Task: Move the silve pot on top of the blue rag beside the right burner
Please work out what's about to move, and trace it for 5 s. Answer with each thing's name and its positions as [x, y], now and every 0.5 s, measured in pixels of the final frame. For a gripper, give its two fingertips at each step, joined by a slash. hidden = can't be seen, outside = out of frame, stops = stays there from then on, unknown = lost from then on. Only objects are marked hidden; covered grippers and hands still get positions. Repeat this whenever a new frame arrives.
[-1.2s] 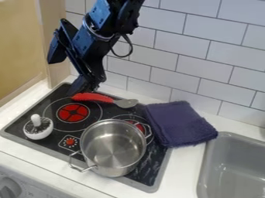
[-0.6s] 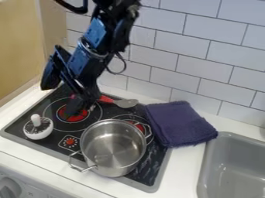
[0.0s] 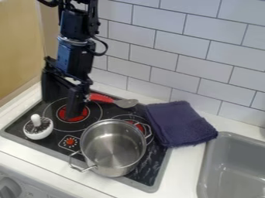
silver pot: [113, 148] [113, 148] [113, 148] [113, 151] [113, 157] [112, 162] [112, 152] [126, 126] [152, 105] [170, 104] [188, 104]
black robot gripper: [47, 102]/[71, 118] [58, 113]/[79, 127] [69, 125]/[86, 135] [79, 134]/[92, 143] [87, 141]/[96, 149] [93, 147]/[99, 153] [92, 144]/[96, 146] [99, 126]/[103, 126] [124, 105]/[128, 105] [143, 103]/[147, 102] [161, 100]/[166, 100]

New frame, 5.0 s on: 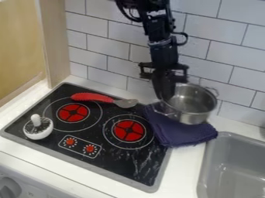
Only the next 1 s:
silver pot: [188, 104] [184, 109] [183, 113]
black robot gripper: [161, 100]/[166, 100] [156, 108]/[164, 108] [151, 115]/[167, 116]

